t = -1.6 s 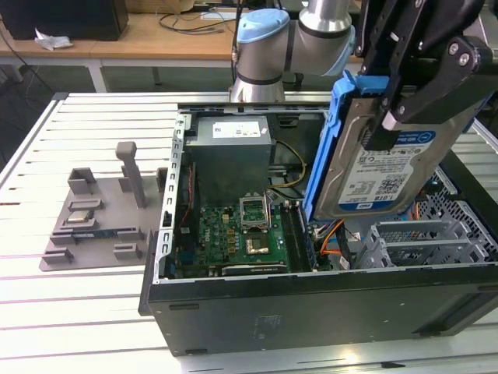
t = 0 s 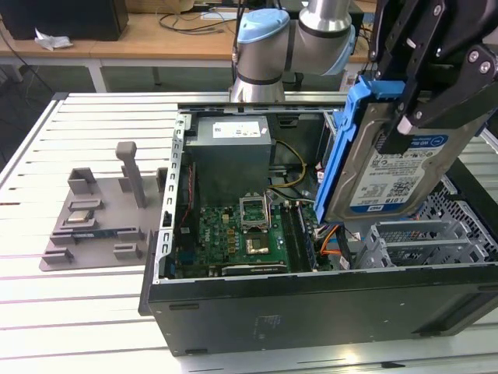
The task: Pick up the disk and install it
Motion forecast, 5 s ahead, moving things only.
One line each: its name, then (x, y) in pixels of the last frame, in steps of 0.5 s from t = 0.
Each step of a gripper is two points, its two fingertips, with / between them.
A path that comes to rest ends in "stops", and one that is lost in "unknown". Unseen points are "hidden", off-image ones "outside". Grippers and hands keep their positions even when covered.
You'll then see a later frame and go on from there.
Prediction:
hard disk in blue caddy: (399, 154) (406, 155) (413, 156) (424, 164) (435, 171) (440, 173) (443, 173) (448, 176) (451, 178) stops
black robot gripper: (391, 150)/(384, 138) (401, 152)/(393, 139) (410, 153)/(402, 139) (425, 160)/(415, 147) (439, 168)/(429, 155) (444, 168)/(434, 156) (447, 168)/(437, 156) (451, 170)/(441, 159) (455, 173)/(445, 161) (458, 175)/(448, 163) (457, 176)/(447, 164)

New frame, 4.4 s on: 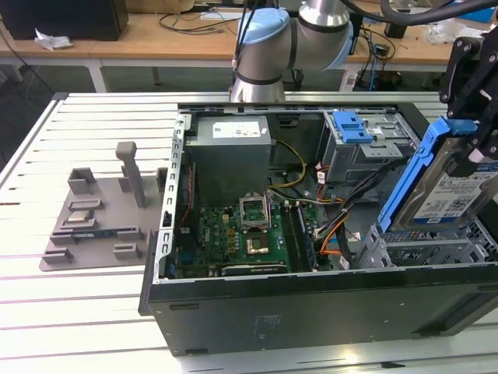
hard disk in blue caddy: (453, 179) (452, 181) (451, 182) (450, 184) (449, 185) (444, 193) (438, 201) (432, 210) (424, 221) (416, 233) (409, 245)
black robot gripper: (458, 175)/(448, 163) (457, 176)/(447, 164) (456, 177)/(446, 165) (456, 178)/(445, 167) (455, 180)/(444, 168) (449, 187)/(440, 176) (443, 196)/(434, 185) (436, 205)/(428, 194) (433, 209)/(424, 196) (431, 211)/(421, 197) (430, 213)/(418, 198)

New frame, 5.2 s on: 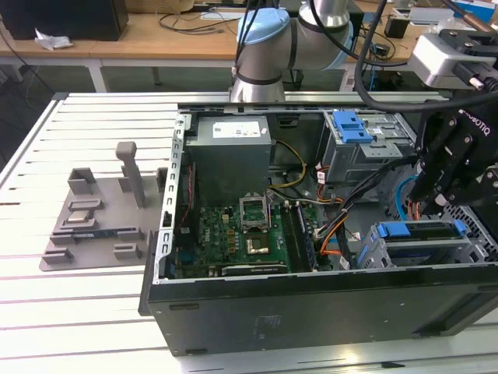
black robot gripper: (429, 213)/(416, 199) (426, 210)/(418, 200) (423, 206)/(419, 202) (431, 205)/(427, 201) (439, 204)/(436, 201) (447, 204)/(444, 200) (456, 203)/(453, 199) (456, 203)/(453, 199) (456, 203)/(449, 198) (454, 201)/(440, 194) (452, 198)/(432, 190)

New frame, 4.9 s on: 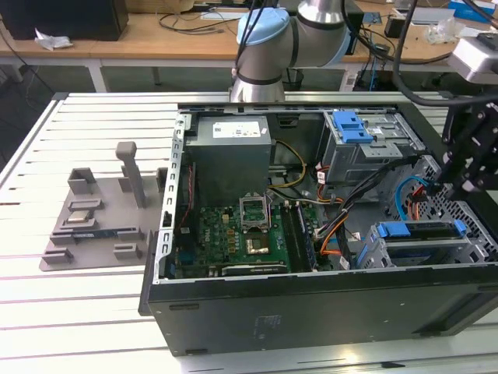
red and orange power cable: (416, 200) (416, 200) (416, 200) (416, 200) (416, 201) (418, 202) (421, 205) (423, 207) (423, 209) stops
black robot gripper: (454, 199)/(433, 191) (446, 194)/(429, 184) (445, 194)/(428, 183) (445, 196)/(428, 185) (440, 195)/(430, 189) (440, 199)/(432, 196) (443, 208)/(435, 206) (444, 214)/(435, 212) (444, 219)/(435, 217) (444, 223)/(434, 221) (443, 225)/(434, 222)

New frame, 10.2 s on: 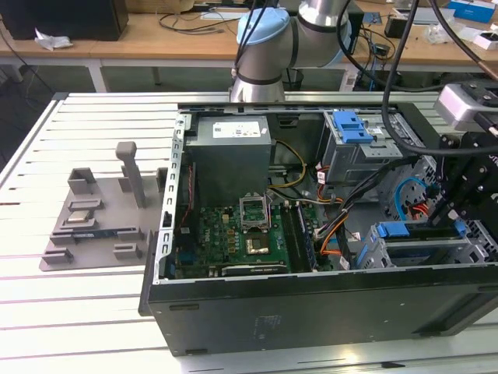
black robot gripper: (440, 226)/(432, 224) (445, 225)/(435, 217) (451, 215)/(441, 208) (459, 199)/(449, 196) (461, 200)/(449, 194) (463, 201)/(448, 192) (465, 202)/(448, 190) (465, 202)/(446, 189) (456, 202)/(439, 189) (447, 201)/(432, 189) (440, 200)/(426, 189)

